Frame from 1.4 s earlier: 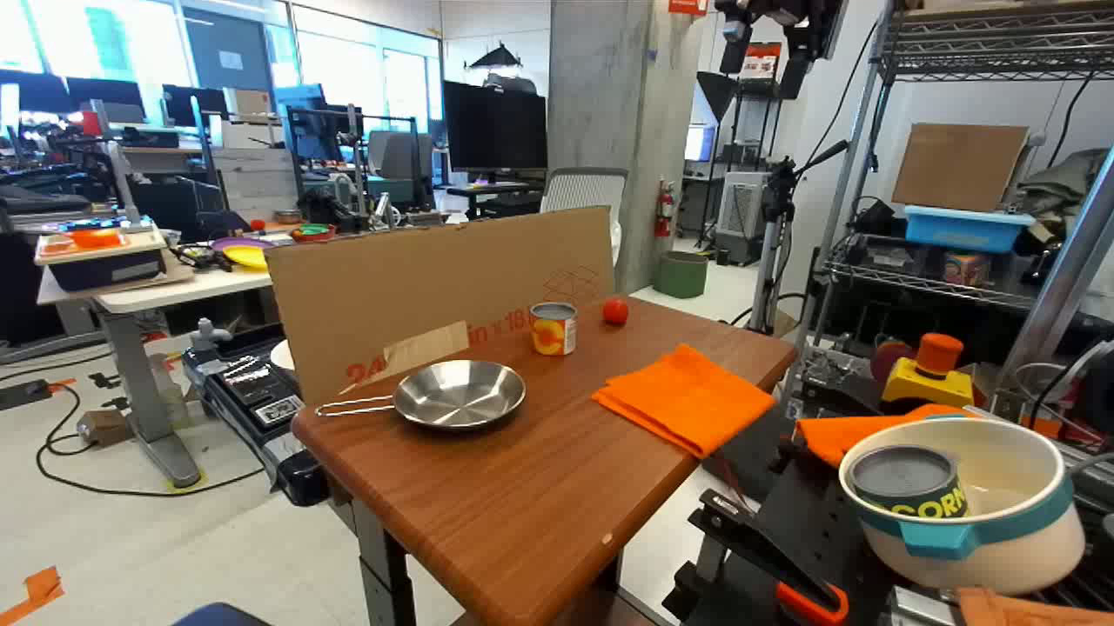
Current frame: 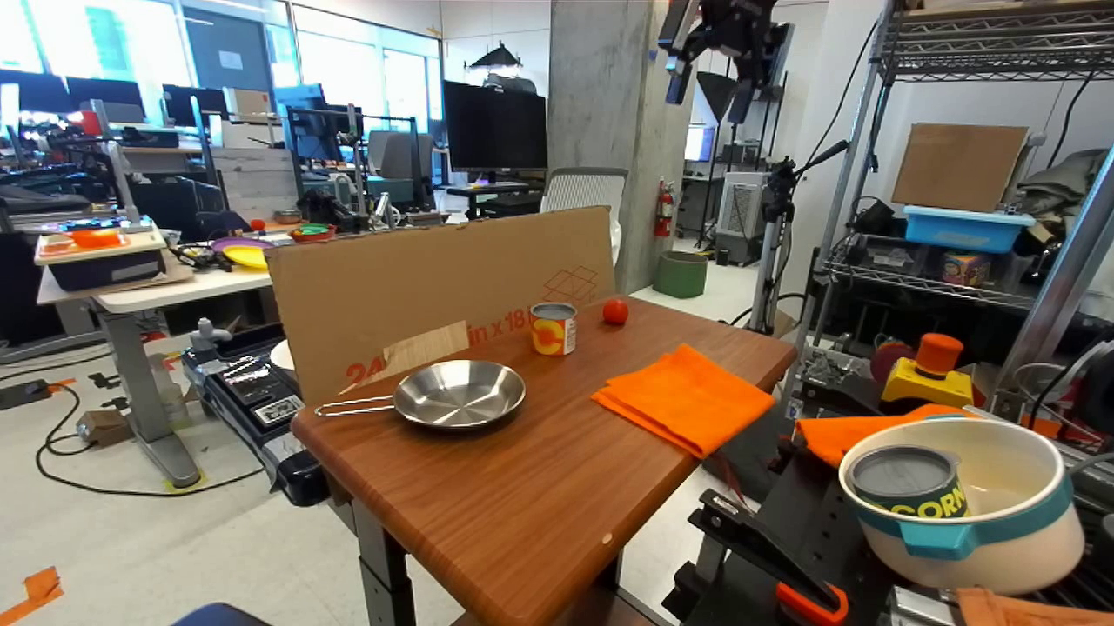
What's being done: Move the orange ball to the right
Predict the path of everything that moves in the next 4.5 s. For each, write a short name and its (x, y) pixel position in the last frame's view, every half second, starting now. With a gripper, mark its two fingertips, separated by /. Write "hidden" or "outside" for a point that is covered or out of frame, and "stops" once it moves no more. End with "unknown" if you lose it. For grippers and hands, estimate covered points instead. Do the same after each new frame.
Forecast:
orange ball: (614, 311) (614, 311) (614, 311) (614, 311) (614, 311) (611, 313) (609, 295) (649, 277) (727, 313) (749, 327)
gripper: (734, 122)/(678, 105) (679, 188)/(626, 182) (657, 239)/(608, 239) (644, 275)/(596, 278) (638, 299)/(590, 304) (625, 315)/(591, 319) (614, 298)/(592, 301) (655, 275)/(633, 280) (738, 316)/(719, 326) (763, 330)/(743, 342)

